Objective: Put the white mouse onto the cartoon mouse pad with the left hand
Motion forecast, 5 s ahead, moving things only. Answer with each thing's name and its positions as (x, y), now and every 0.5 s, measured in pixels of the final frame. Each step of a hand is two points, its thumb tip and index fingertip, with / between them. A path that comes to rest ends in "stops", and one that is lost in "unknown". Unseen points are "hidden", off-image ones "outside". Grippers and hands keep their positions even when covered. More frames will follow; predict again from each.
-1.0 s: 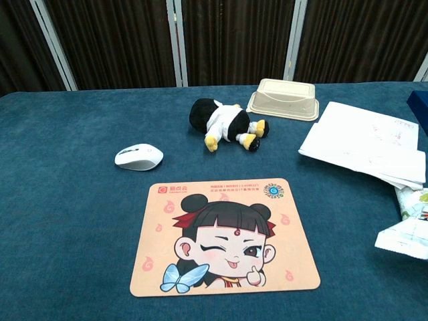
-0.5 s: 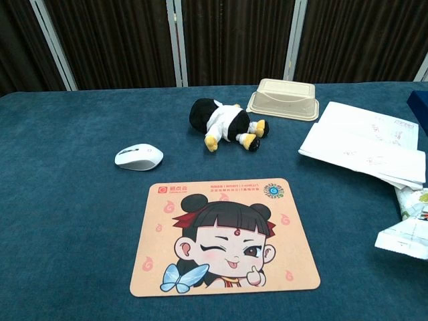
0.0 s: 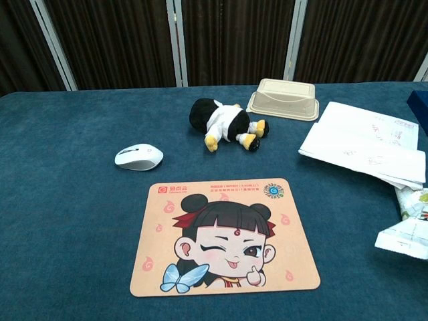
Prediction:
white computer mouse: (139, 157) (139, 157) (139, 157) (139, 157) (139, 157) (139, 157) (138, 160) (157, 165) (187, 178) (187, 207) (196, 216)
left robot hand: outside outside (78, 132)/(98, 101) (102, 146)/(119, 115) (122, 159)/(139, 129) (130, 167)/(147, 138) (133, 171)/(147, 147) (148, 175)/(169, 152) (171, 188)/(203, 167) (168, 213)/(206, 200) (175, 219)/(216, 211)

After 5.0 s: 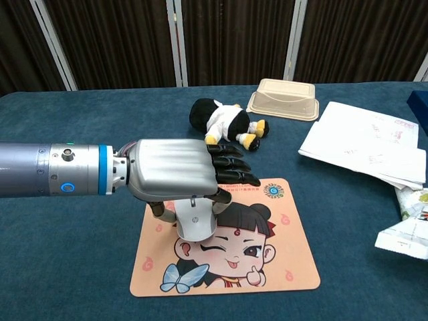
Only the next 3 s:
white computer mouse: (195, 216) (202, 220) (204, 223) stops
left robot hand: (175, 219)/(215, 211) (181, 221)/(221, 215) (180, 215)/(227, 208) (172, 190)/(239, 175) (94, 130)/(156, 79) outside outside

